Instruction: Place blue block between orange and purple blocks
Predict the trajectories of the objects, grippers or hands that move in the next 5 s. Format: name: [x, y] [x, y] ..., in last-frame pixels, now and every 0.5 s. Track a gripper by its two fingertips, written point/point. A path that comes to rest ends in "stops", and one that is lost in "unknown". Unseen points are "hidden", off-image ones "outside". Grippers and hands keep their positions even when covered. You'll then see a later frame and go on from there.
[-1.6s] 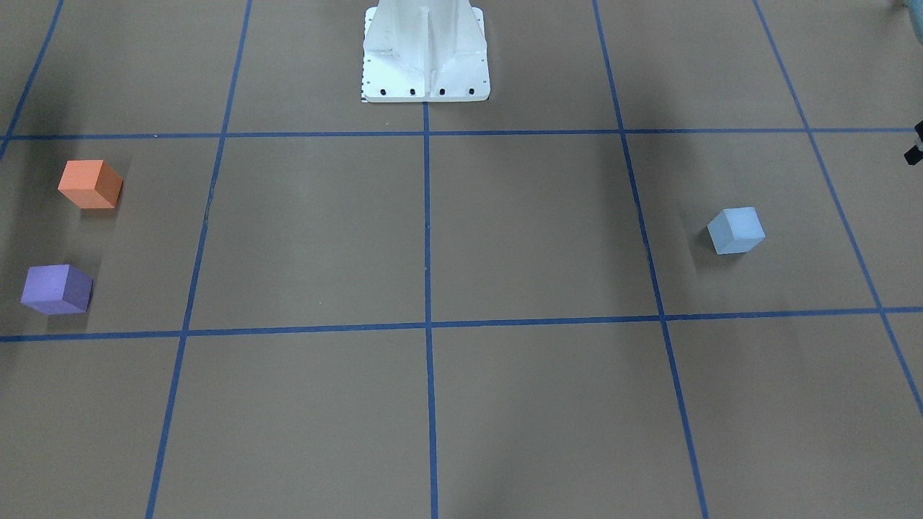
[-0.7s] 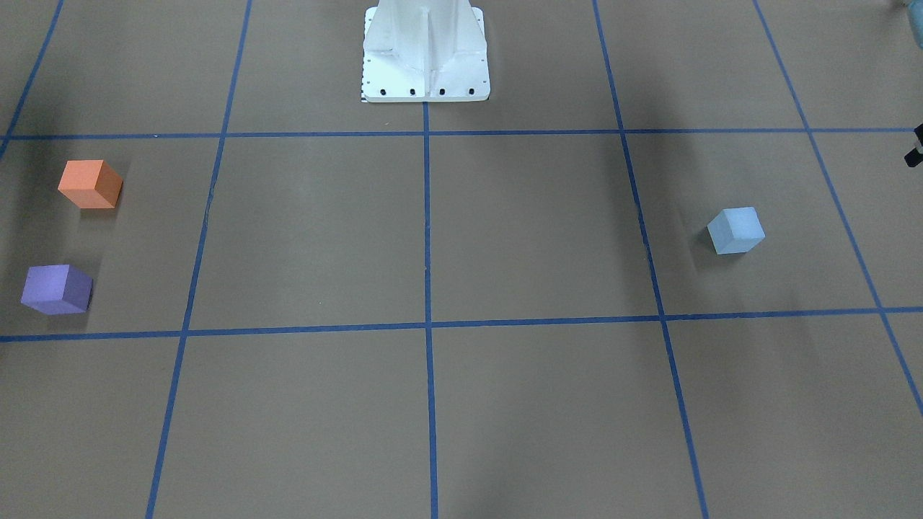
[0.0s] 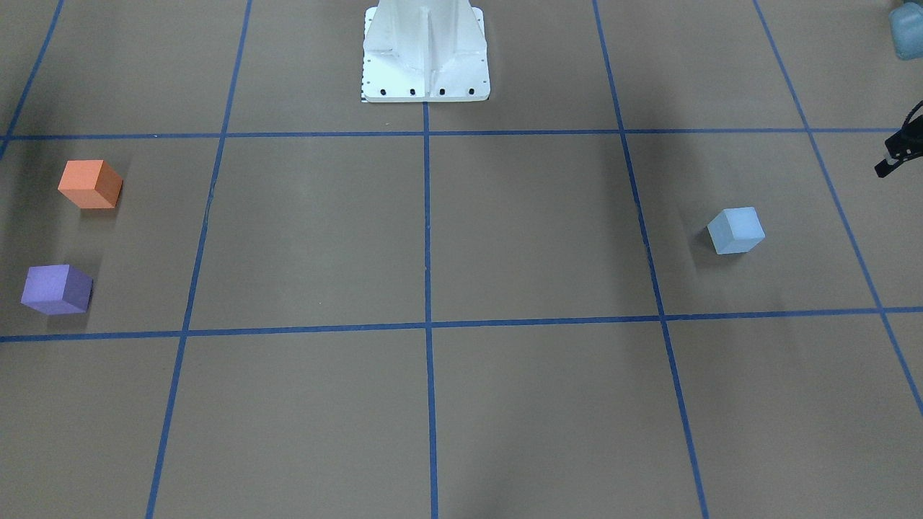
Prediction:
light blue block: [736, 231] [736, 231] [736, 231] [736, 231] [733, 229] [731, 227] [677, 217] [583, 206] [505, 211] [427, 215] [378, 218]
robot's left gripper: outside/[880, 173] [839, 198]/[793, 198] [778, 208]/[732, 212] [770, 225]/[725, 230] [760, 232]/[716, 234] [744, 230]/[715, 231] [707, 217]/[679, 217] [564, 188]/[533, 187] [427, 199]/[398, 198] [396, 218]/[366, 217] [402, 219]/[353, 219]

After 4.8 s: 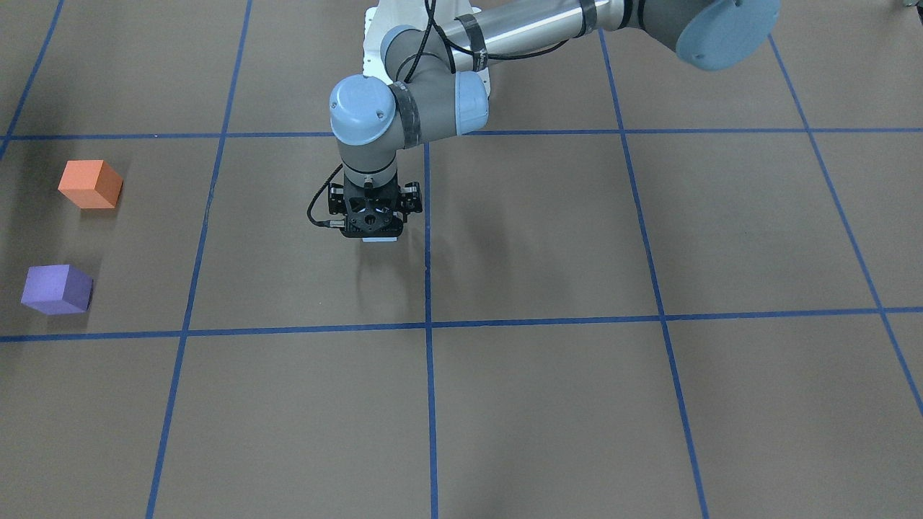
robot's left gripper: [403, 218]/[357, 218] [419, 220]/[366, 222] [547, 208]/[493, 205] [691, 197]/[637, 190] [760, 194]/[704, 186] [767, 193]/[711, 186] stops
robot's right gripper: outside outside [129, 225]/[71, 236] [296, 210]/[241, 215] [357, 196]/[304, 200] [377, 198]/[325, 200] [396, 207]/[346, 208] [400, 208]/[351, 212] [399, 213]/[353, 218] [399, 217]/[359, 221] [384, 213]/[354, 216]

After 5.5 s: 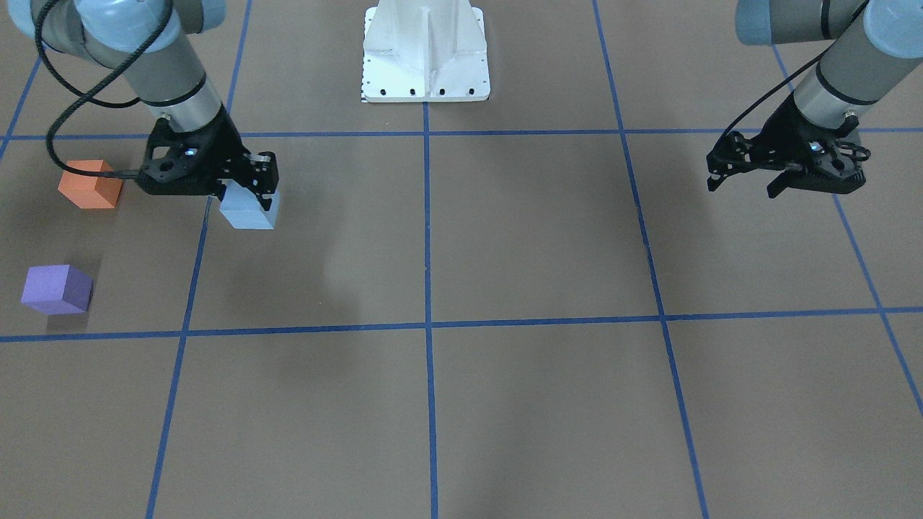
light blue block: [249, 206] [147, 202] [91, 208] [68, 217] [71, 225] stops
robot's right gripper: [268, 206]/[235, 205] [164, 203]/[132, 202] [91, 209]/[58, 208] [77, 229]/[46, 228] [74, 238]/[44, 238] [88, 237]/[58, 237] [93, 234]/[64, 234] [88, 231]/[59, 231] [97, 231]/[53, 230] [75, 229]/[23, 230] outside

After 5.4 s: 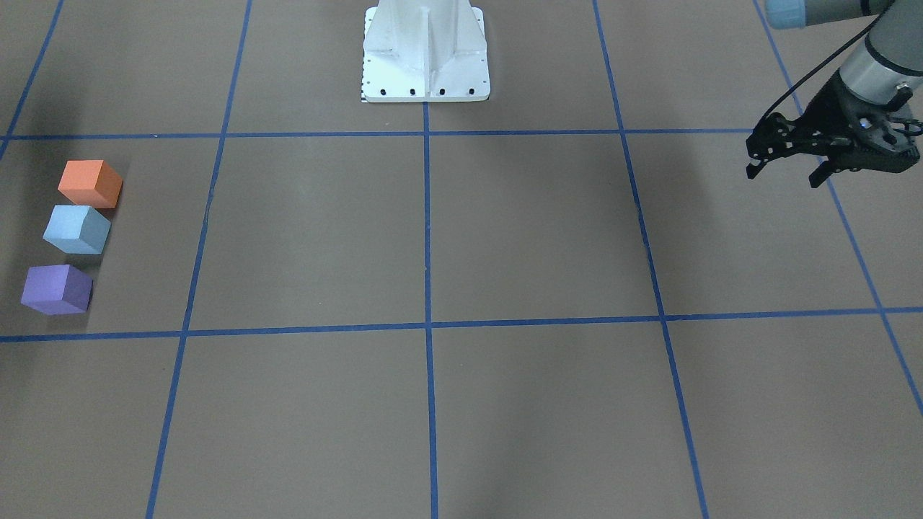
robot's left gripper: [844, 182]/[783, 173] outside/[872, 171] outside outside outside outside outside outside outside outside outside

